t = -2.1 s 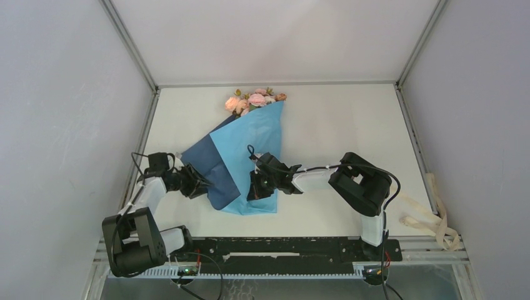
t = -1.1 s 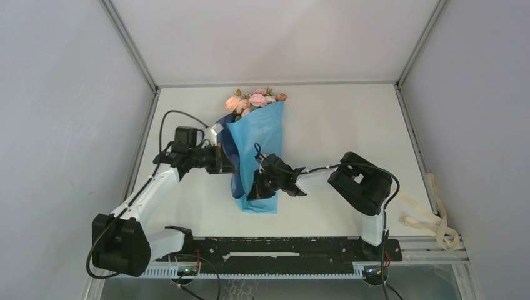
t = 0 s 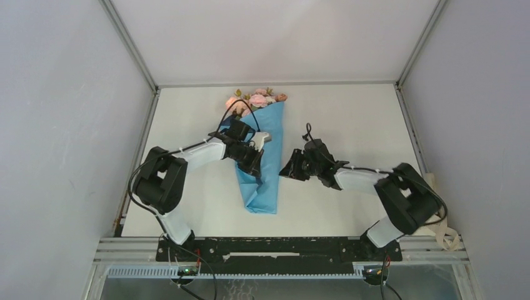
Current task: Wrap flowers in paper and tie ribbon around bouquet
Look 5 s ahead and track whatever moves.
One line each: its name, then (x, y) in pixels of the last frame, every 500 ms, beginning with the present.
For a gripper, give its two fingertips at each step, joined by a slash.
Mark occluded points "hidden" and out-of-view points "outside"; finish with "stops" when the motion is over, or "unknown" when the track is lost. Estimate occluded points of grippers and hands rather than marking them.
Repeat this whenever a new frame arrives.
blue wrapping paper: (259, 157) (262, 164) (263, 165) (263, 166) (263, 167) (263, 168) stops
robot's left gripper: (261, 177)/(261, 177) (270, 188)/(270, 188) (266, 190)/(266, 190) (266, 190)/(266, 190) (264, 191)/(264, 193) (265, 193)/(265, 197) (262, 190)/(262, 191) (272, 208)/(272, 209) stops
robot's right gripper: (279, 174)/(283, 175) (276, 182)/(276, 182) (295, 153)/(301, 156) (266, 147)/(280, 147) (279, 155)/(279, 155) (288, 157)/(288, 157) (289, 154)/(289, 154) (292, 154)/(292, 154) (325, 146)/(338, 149) (411, 181)/(419, 203) (414, 196)/(415, 212)

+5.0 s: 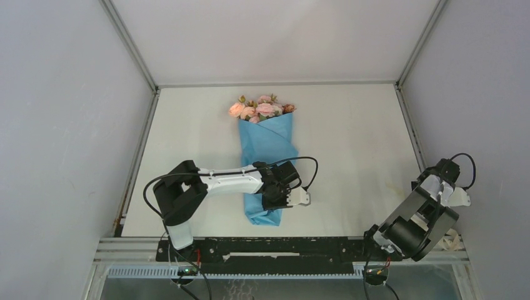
cream ribbon: (434, 220) (413, 196) (392, 172) (360, 171) (340, 189) (338, 199) (338, 199) (338, 199) (338, 199) (338, 200) (329, 209)
robot's left gripper: (273, 208)/(273, 210) (273, 208)/(273, 210) (273, 208)/(273, 210) (273, 208)/(273, 210) (273, 208)/(273, 210) (273, 208)/(272, 210) (273, 208)/(272, 210) (272, 207)/(272, 213) (301, 192)/(296, 208) (301, 200)/(297, 210) (272, 241)/(272, 241)
robot's right gripper: (415, 195)/(416, 210) (422, 197)/(423, 203) (378, 162)/(378, 162) (378, 100)/(378, 100) (327, 190)/(344, 195) (293, 147)/(312, 150) (277, 161)/(291, 163) (278, 163)/(278, 163) (280, 162)/(280, 162) (282, 163)/(282, 163) (283, 157)/(283, 157)

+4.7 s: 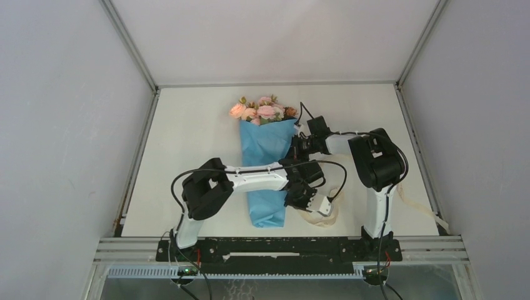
blue wrapping paper: (267, 170) (273, 163) (278, 162) (279, 170) (279, 176) stops
pink flower bunch: (263, 133) (267, 131) (271, 131) (273, 135) (274, 139) stops
cream ribbon: (338, 201) (320, 217) (308, 215) (293, 201) (281, 198) (277, 202) (285, 204) (291, 205) (291, 205) (291, 205) (283, 202)
robot's left gripper: (297, 210)/(297, 210) (247, 243)/(247, 243) (222, 212)/(222, 212) (226, 159)/(226, 159) (216, 158)/(216, 158) (182, 167)/(187, 167) (231, 189)/(233, 200) (235, 201)/(234, 211) (237, 193)/(237, 200) (233, 186)/(233, 191) (230, 194)/(230, 194)
robot's right gripper: (283, 163)/(283, 163) (286, 151)/(286, 151) (290, 150)/(290, 150) (292, 162)/(292, 162) (294, 168)/(294, 168) stops

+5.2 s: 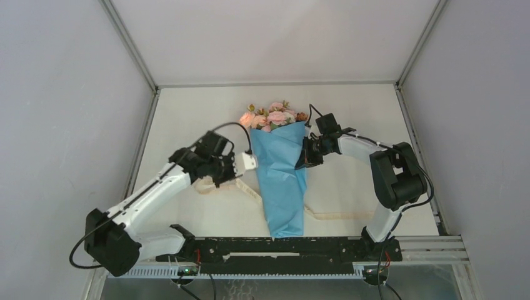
cream ribbon: (279, 201) (280, 192) (285, 191) stops
robot's left gripper: (232, 179)/(232, 179) (233, 119)/(233, 119) (285, 163)/(285, 163) (288, 173)/(288, 173) (289, 174)/(289, 174) (288, 174)/(288, 174) (287, 176)/(287, 176) stops
robot's right gripper: (297, 167)/(297, 167) (293, 170)/(293, 170) (289, 174)/(289, 174) (304, 165)/(313, 167) (365, 177)/(376, 191) (368, 205)/(374, 219) (365, 202)/(365, 202) (323, 213)/(328, 218) (307, 216)/(312, 224) (301, 214)/(308, 225) (304, 217)/(305, 219)

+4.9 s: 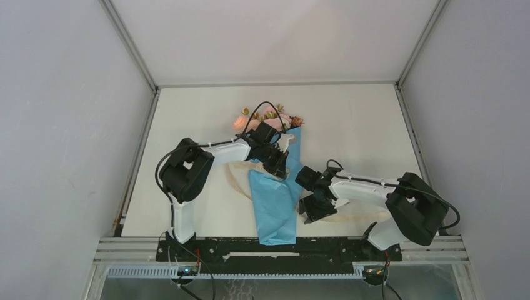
cream ribbon: (285, 192) (302, 185) (293, 175) (278, 174) stops
robot's left gripper: (286, 178)/(286, 178) (286, 178)/(286, 178) (286, 180)/(286, 180) (284, 175)/(284, 175) (275, 161)/(275, 161) (280, 157)/(280, 157) (286, 148)/(286, 148) (292, 159)/(292, 159) (292, 160)/(292, 160) (280, 164)/(284, 165) (279, 176)/(283, 178)
robot's right gripper: (303, 215)/(307, 223) (348, 187)/(348, 187) (326, 128)/(326, 128) (270, 190)/(270, 190) (273, 178)/(273, 178) (265, 173)/(270, 171) (269, 180)/(275, 177) (272, 170)/(277, 167) (277, 166)/(278, 166) (285, 172)/(285, 172) (284, 175)/(284, 175)

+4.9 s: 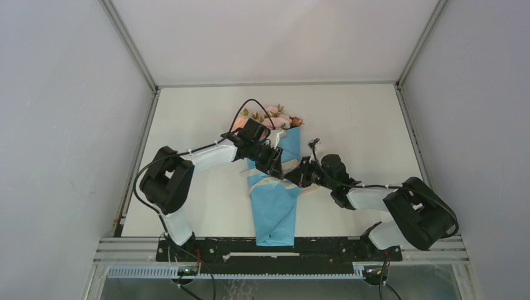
cream ribbon: (279, 177) (279, 177) (279, 178) (281, 178) (282, 178) (282, 178) (280, 176) (277, 172) (270, 171) (266, 173) (267, 175)
robot's left gripper: (279, 176)/(283, 178) (281, 169)/(286, 172) (287, 173)/(291, 175) (288, 175)/(288, 175) (288, 176)/(288, 176) (290, 177)/(290, 177) (280, 167)/(280, 167) (265, 152)/(265, 152) (252, 148)/(252, 148) (233, 158)/(238, 163) (260, 164)/(260, 180)
robot's right gripper: (284, 175)/(284, 175) (287, 179)/(287, 179) (288, 181)/(289, 181) (297, 175)/(303, 175) (297, 168)/(303, 171) (297, 166)/(297, 166) (300, 167)/(300, 167) (291, 169)/(291, 169) (276, 164)/(276, 164) stops

